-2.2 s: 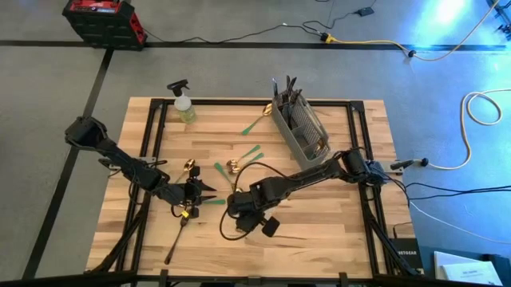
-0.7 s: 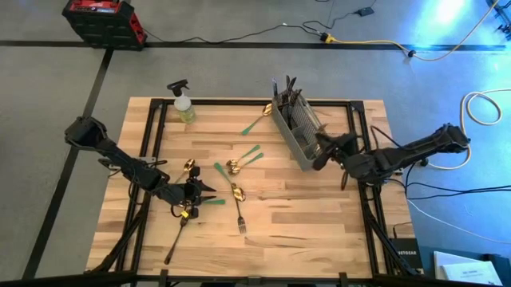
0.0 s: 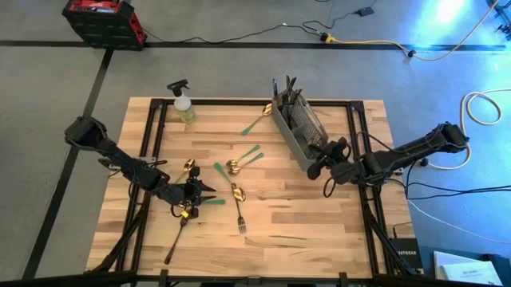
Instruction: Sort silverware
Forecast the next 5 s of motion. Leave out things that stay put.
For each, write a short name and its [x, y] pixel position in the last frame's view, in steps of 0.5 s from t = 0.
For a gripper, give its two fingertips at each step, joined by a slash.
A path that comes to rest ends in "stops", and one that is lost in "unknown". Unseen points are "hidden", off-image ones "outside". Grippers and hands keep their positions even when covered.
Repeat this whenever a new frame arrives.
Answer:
gold spoon with green handle: [246, 163] [246, 163] [246, 163] [246, 163] [246, 163] [247, 165] [260, 184] [286, 220] [304, 261] [309, 235] [310, 193]
robot's right gripper: [308, 146]/[309, 146] [309, 140]/[314, 136] [277, 164]/[279, 156] [246, 160]/[246, 154] [243, 170]/[241, 164] [246, 169]/[245, 167] [255, 186]/[255, 186] [284, 226]/[284, 226] [303, 264]/[303, 264] [285, 229]/[285, 229] [302, 150]/[302, 150]

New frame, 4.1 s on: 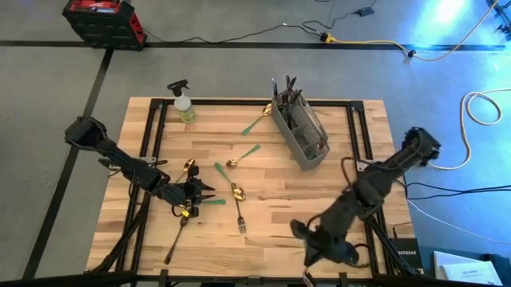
gold spoon with green handle: [307, 269] [309, 227] [311, 184] [312, 142] [314, 143] [313, 145] [313, 148] [314, 150] hidden hidden hidden
robot's right gripper: [303, 263]/[303, 263] [284, 217]/[284, 217] [311, 144]/[311, 144] [311, 140]/[311, 140] [315, 137]/[315, 137] [311, 141]/[311, 141] [311, 141]/[313, 140] [312, 138]/[317, 137] [277, 146]/[281, 141] [239, 149]/[240, 144] [240, 158]/[239, 153]

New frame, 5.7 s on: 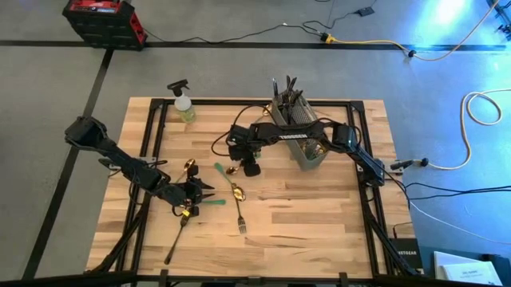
gold spoon with green handle: [243, 163] [243, 165] [243, 166] [243, 166] [244, 167] [244, 168] [250, 174] [265, 189] [280, 192] [295, 174] [311, 157]
robot's right gripper: [240, 166]/[239, 161] [238, 167]/[237, 162] [243, 167]/[242, 162] [244, 167]/[243, 162] [240, 172]/[239, 167] [246, 171]/[245, 167] [250, 173]/[250, 172] [261, 179]/[261, 179] [273, 193]/[273, 193] [281, 171]/[281, 171] [308, 153]/[308, 153]

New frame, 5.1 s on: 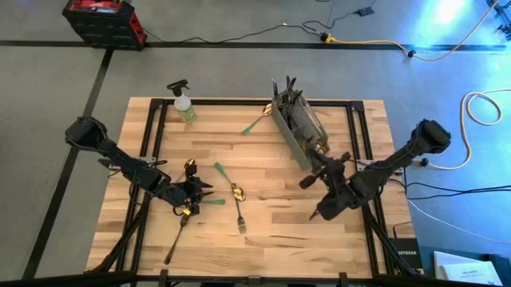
gold spoon with green handle: [314, 153] [309, 140] [308, 139] [309, 143] stops
gold spoon with green handle: [230, 182] [230, 182] [230, 182] [230, 182] [230, 182] [230, 182] [230, 182] [229, 180] [249, 172] [272, 127] [286, 117]
robot's left gripper: [213, 187]/[214, 192] [213, 187]/[214, 191] [213, 187]/[214, 191] [213, 186]/[214, 190] [223, 178]/[224, 182] [229, 181]/[228, 186] [232, 174]/[229, 184] [233, 180]/[233, 181] [247, 172]/[247, 172] [278, 128]/[278, 128] [303, 109]/[303, 109]
robot's right gripper: [310, 149]/[310, 149] [311, 138]/[311, 138] [309, 136]/[312, 135] [303, 141]/[308, 138] [282, 169]/[285, 165] [280, 194]/[282, 189] [282, 206]/[282, 200] [283, 208]/[283, 203] [308, 225]/[308, 219] [309, 210]/[310, 204] [307, 208]/[309, 203]

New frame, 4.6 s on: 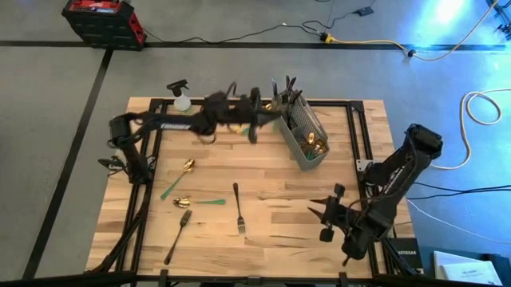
gold spoon with green handle: [276, 116] [288, 117] [299, 117] [303, 126] stops
robot's left gripper: [281, 115]/[281, 116] [303, 111]/[303, 111] [304, 115]/[304, 115] [306, 121]/[306, 122] [305, 115]/[306, 121] [293, 100]/[290, 107] [264, 102]/[268, 107] [262, 112]/[266, 116] [258, 114]/[264, 121] [258, 118]/[263, 125] [258, 122]/[262, 126]

